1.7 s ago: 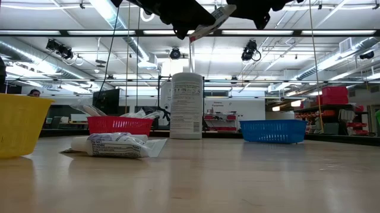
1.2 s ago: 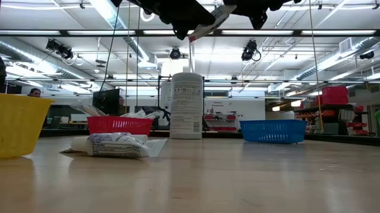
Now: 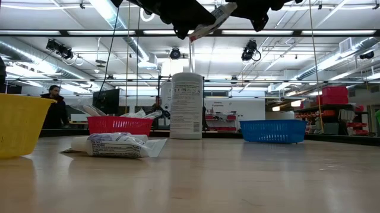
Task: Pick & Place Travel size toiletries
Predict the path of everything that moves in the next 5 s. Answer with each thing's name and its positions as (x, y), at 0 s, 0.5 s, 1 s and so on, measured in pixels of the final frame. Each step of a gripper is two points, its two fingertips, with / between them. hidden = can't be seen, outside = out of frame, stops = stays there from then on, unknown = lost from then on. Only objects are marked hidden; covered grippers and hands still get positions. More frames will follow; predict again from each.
white and purple toothpaste tube: (214, 21) (215, 19) (216, 16) (216, 14) (217, 12) (216, 14) (215, 17) (214, 19) (214, 19) (217, 13) hidden
robot's left gripper: (215, 24)/(215, 21) (216, 23)/(215, 20) (218, 18)/(218, 15) (221, 11)/(221, 7) (221, 12)/(221, 8) (219, 18)/(219, 14) (217, 22)/(217, 18) (217, 22)/(217, 19) (217, 23)/(217, 18) (212, 15)/(212, 1) outside
robot's right gripper: outside/(224, 11) outside/(229, 4) outside/(230, 8) outside/(230, 6) outside/(231, 5) outside/(229, 7) outside/(229, 7) (232, 0)/(230, 5) outside/(230, 5) outside/(231, 3) outside

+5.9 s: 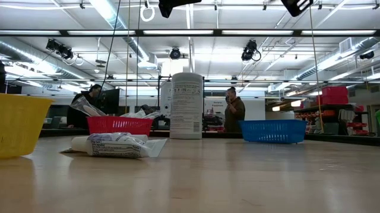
robot's left gripper: outside outside outside outside outside outside outside outside (167, 8)/outside (149, 34)/(141, 22) (139, 60)/(130, 51)
robot's right gripper: outside outside outside outside outside outside/(378, 52) outside/(348, 24) (288, 14)/(284, 19) (277, 13)/(275, 16) (277, 13)/(275, 16) (274, 16)/(273, 18)

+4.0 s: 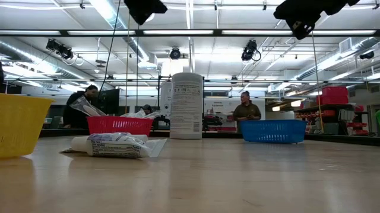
yellow plastic basket: (21, 124) (21, 124) (21, 124) (21, 124) (21, 124) (20, 124) (18, 123) (17, 122) (5, 116) stops
robot's left gripper: (167, 8)/outside (149, 34)/(141, 22) (139, 60)/(130, 51) (137, 69)/(126, 61) (134, 102)/(121, 98) (126, 127)/(114, 125) (124, 130)/(107, 130) (122, 144)/(104, 145) (119, 149)/(103, 151) (132, 137)/(123, 138) (132, 137)/(122, 138)
robot's right gripper: (277, 13)/(275, 16) (277, 13)/(275, 16) (274, 16)/(273, 18) (274, 16)/(273, 19) (275, 18)/(273, 20) (275, 19)/(274, 21) (275, 22)/(274, 24) (273, 24)/(272, 26) stops

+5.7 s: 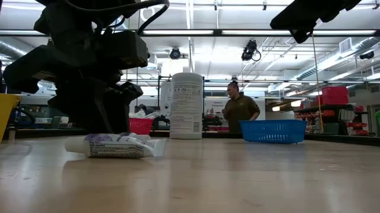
white and purple toothpaste tube: (116, 143) (116, 143) (116, 143) (116, 143) (116, 143) (116, 143) (116, 143) (116, 143) (118, 141) (120, 139) (122, 137)
robot's left gripper: (127, 144)/(111, 147) (127, 144)/(112, 147) (127, 144)/(112, 147) (131, 142)/(115, 145) (138, 132)/(123, 134) (131, 138)/(114, 141) (126, 150)/(108, 154) (126, 150)/(109, 154) (122, 151)/(112, 152) (121, 150)/(112, 151) (124, 145)/(115, 146)

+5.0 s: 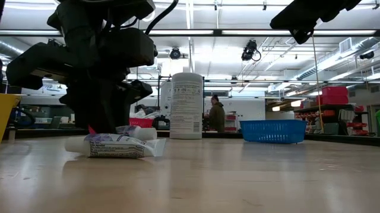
white and purple toothpaste tube: (122, 137) (161, 90) (202, 51) (226, 20) (233, 4) (234, 1) (234, 4) stops
robot's left gripper: (124, 145)/(115, 146) (168, 98)/(162, 97) (204, 61)/(201, 58) (228, 27)/(227, 23) outside outside (241, 3)/outside (239, 7)/(239, 3) stops
robot's right gripper: (273, 24)/(272, 26) (272, 23)/(271, 25) (270, 19)/(269, 21) (269, 15)/(268, 17) outside outside outside outside/(258, 1) outside/(248, 1) outside outside

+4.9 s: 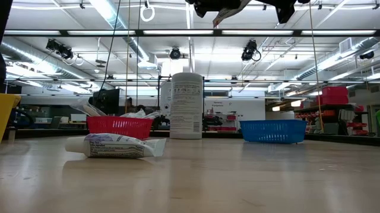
white and purple toothpaste tube: (235, 7) (235, 7) (235, 5) (235, 4) (237, 1) (243, 0) (302, 3) (366, 18) (378, 47) hidden hidden
robot's left gripper: (239, 9)/(239, 5) (239, 8)/(239, 3) (238, 11)/(239, 2) (235, 6)/outside outside outside outside outside outside outside outside

